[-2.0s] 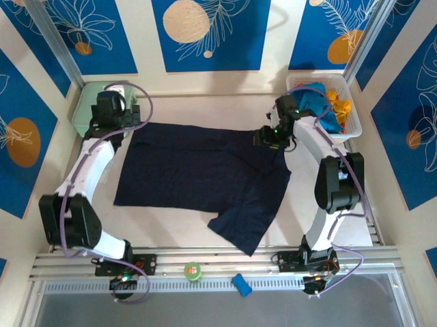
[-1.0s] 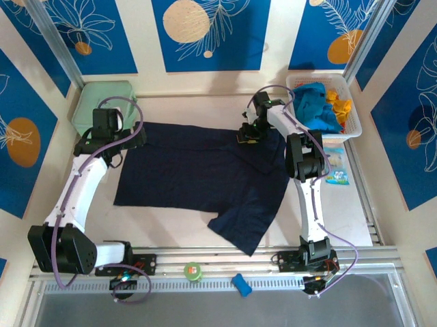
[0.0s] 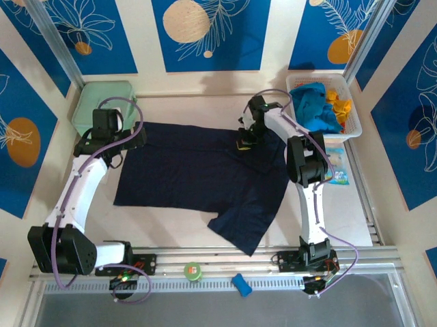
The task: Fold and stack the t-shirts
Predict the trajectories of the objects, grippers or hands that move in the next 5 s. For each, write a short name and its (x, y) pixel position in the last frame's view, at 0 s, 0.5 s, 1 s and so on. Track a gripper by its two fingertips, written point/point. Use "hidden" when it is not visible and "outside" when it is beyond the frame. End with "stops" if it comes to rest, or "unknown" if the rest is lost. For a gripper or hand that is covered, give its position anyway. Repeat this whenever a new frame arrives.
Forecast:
navy t-shirt: (211, 177) (211, 177) (211, 177) (211, 177) (212, 175) (215, 171) stops
robot's left gripper: (112, 139)/(138, 134) (115, 144)/(141, 139) (115, 146)/(141, 141) (111, 163)/(136, 153) (111, 178)/(135, 167) (117, 201)/(136, 189) (126, 220)/(135, 213) (127, 211)/(134, 204) (126, 211)/(133, 204) (129, 209)/(130, 208) (129, 208)/(129, 207)
robot's right gripper: (240, 149)/(241, 149) (226, 166)/(229, 166) (230, 160)/(235, 160) (273, 174)/(276, 174) (275, 172)/(275, 172) (280, 159)/(280, 159) (277, 154)/(280, 155) (270, 158)/(275, 158) (269, 158)/(274, 158) (273, 142)/(282, 141) (265, 183)/(275, 164)

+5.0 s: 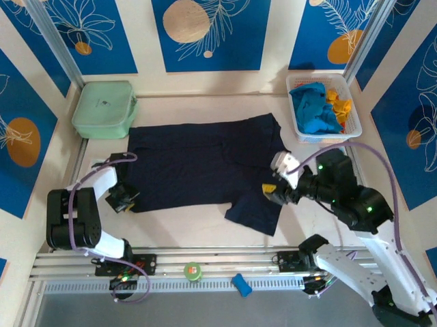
navy t-shirt: (215, 171) (215, 171) (216, 171) (216, 171) (218, 172) (217, 172) (217, 174) (212, 164) (211, 159) stops
robot's left gripper: (129, 208)/(129, 207) (129, 207)/(129, 207) (132, 196)/(133, 195) (132, 194)/(133, 194) (131, 193)/(132, 193) (127, 201)/(128, 200) (124, 203)/(125, 203) (121, 183)/(121, 183) (122, 175)/(123, 175) (124, 173)/(125, 173) (125, 169)/(126, 169)
robot's right gripper: (265, 184)/(275, 166) (279, 232)/(275, 216) (275, 237)/(269, 224) (275, 237)/(272, 229) (274, 228)/(274, 228) (282, 222)/(282, 222) (282, 207)/(282, 207) (270, 164)/(270, 163) (265, 142)/(265, 142) (265, 136)/(265, 136) (267, 136)/(268, 136)

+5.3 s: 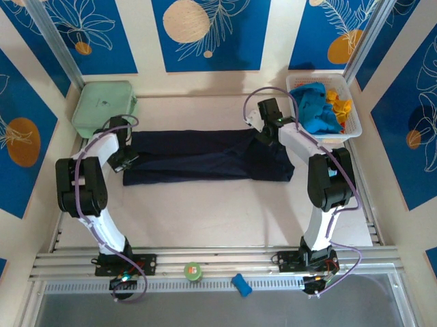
robot's left gripper: (126, 167)/(126, 167) (120, 170)/(133, 162) (116, 165)/(132, 155) (115, 167)/(133, 157) (116, 169)/(135, 159) (116, 167)/(135, 155) (117, 169)/(137, 157) (118, 170)/(138, 158) (127, 172)/(142, 164) (146, 142)/(147, 142) (147, 156)/(147, 155)
robot's right gripper: (269, 132)/(269, 132) (267, 131)/(267, 131) (257, 125)/(257, 125) (252, 124)/(252, 124) (251, 124)/(251, 124) (252, 130)/(260, 125) (237, 142)/(248, 145) (220, 133)/(230, 137) (228, 139)/(238, 142) (270, 162)/(270, 162) (266, 152)/(266, 152)

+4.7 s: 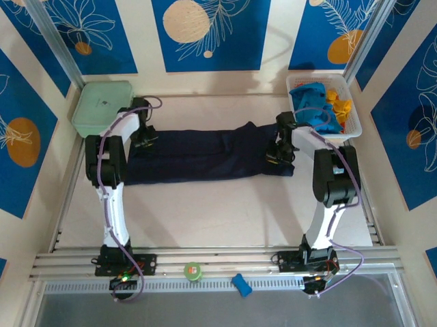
navy t-shirt: (210, 153) (203, 155) (207, 170) (207, 169) (207, 168) (210, 167) (216, 166) stops
robot's left gripper: (149, 145)/(149, 145) (146, 171)/(147, 171) (166, 205)/(167, 204) (161, 189)/(168, 187) (163, 196)/(166, 195) (177, 201)/(180, 199) (188, 216)/(191, 214) (176, 205)/(192, 200) (182, 144)/(207, 150) (177, 117)/(198, 143) (185, 177)/(179, 198)
robot's right gripper: (271, 161)/(272, 161) (261, 138)/(261, 138) (250, 121)/(250, 121) (258, 118)/(258, 119) (246, 155)/(246, 155) (243, 139)/(244, 139) (241, 136)/(241, 136) (242, 129)/(244, 129) (250, 111)/(265, 103) (259, 171)/(273, 145) (259, 221)/(251, 196)

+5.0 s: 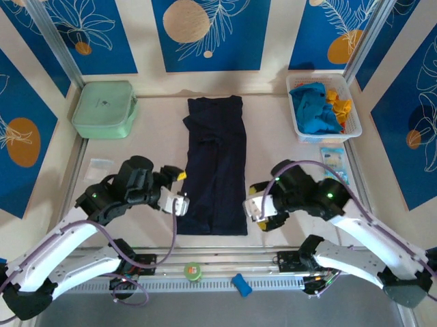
navy t-shirt: (214, 167) (214, 167) (214, 167) (214, 167) (214, 168) (214, 168) (214, 159) (214, 149) (214, 144) stops
robot's left gripper: (185, 176)/(180, 197) (182, 217)/(169, 233) (185, 220)/(171, 237) (184, 224)/(173, 236) (179, 232)/(175, 237) (182, 230)/(181, 230) (191, 203)/(191, 204) (188, 166)/(188, 167) (191, 146)/(191, 146) (190, 139)/(192, 145) (183, 116)/(189, 130)
robot's right gripper: (259, 220)/(252, 195) (251, 238)/(242, 224) (249, 236)/(242, 226) (249, 236)/(242, 226) (248, 235)/(244, 228) (245, 230)/(245, 230) (245, 212)/(245, 212) (243, 163)/(243, 162) (245, 149)/(245, 149) (240, 146)/(244, 138) (239, 133)/(245, 124)

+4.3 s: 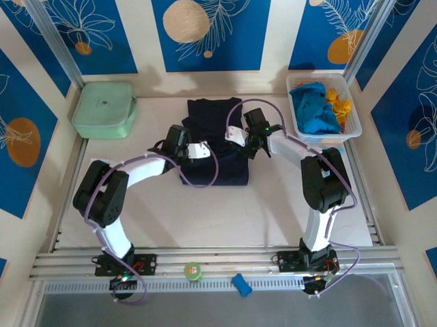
navy t-shirt: (214, 142) (214, 142) (214, 142) (214, 142) (214, 142) (214, 142) (214, 142) (212, 144) (213, 144) (211, 153) (210, 162)
robot's left gripper: (191, 147)/(191, 147) (186, 125)/(191, 136) (178, 112)/(186, 130) (188, 160)/(179, 179) (192, 175)/(180, 193) (192, 174)/(181, 191) (190, 171)/(181, 186) (187, 178)/(183, 184) (187, 177)/(187, 177) (185, 178)/(185, 178) (180, 197)/(180, 198)
robot's right gripper: (243, 146)/(243, 146) (240, 136)/(246, 127) (242, 141)/(247, 129) (250, 182)/(244, 169) (252, 188)/(244, 176) (249, 188)/(242, 177) (249, 188)/(243, 178) (246, 186)/(242, 179) (242, 181)/(242, 181) (246, 191)/(246, 191) (248, 202)/(247, 202)

